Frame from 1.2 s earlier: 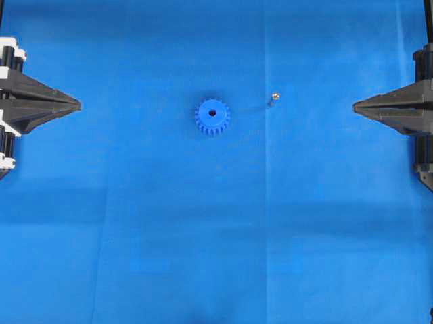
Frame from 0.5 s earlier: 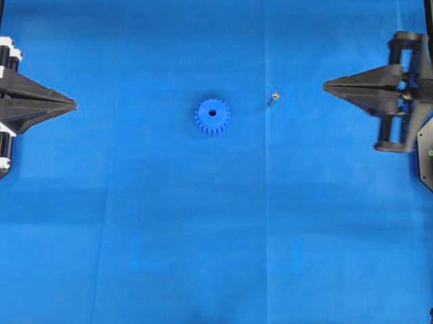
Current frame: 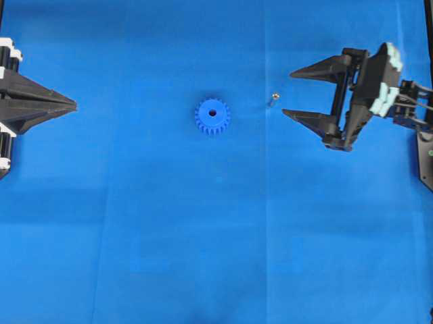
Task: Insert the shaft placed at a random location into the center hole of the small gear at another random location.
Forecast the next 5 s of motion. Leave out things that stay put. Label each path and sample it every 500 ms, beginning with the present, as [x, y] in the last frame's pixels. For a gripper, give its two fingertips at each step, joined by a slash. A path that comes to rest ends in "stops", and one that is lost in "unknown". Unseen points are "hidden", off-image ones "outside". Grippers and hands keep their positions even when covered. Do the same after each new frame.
small metal shaft: [274, 99] [274, 99] [274, 99] [274, 96] [279, 88] [273, 87] [224, 99] [210, 102] [211, 106] [212, 110] [211, 111]
robot's right gripper: [278, 108]/[287, 74] [257, 108]/[269, 79] [259, 101]/[268, 82] [263, 92]/[265, 89] [268, 84]/[270, 81] [261, 84]/[262, 80] [209, 96]/[210, 92] [195, 98]/[196, 94] [196, 104]/[198, 100] [197, 107]/[198, 103] [195, 109]/[196, 106]

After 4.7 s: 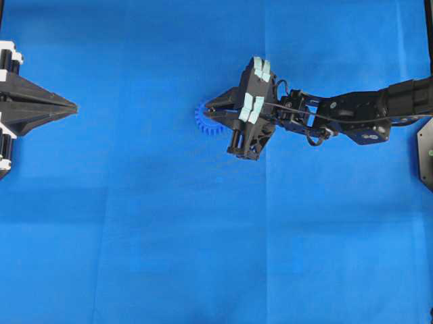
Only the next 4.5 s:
robot's right gripper: [196, 109]/[197, 105] [195, 109]/[196, 106] [190, 122]/[201, 92] [187, 114]/[200, 78] [194, 113]/[206, 75] [249, 120]/[259, 81] [285, 124]/[293, 84] stops

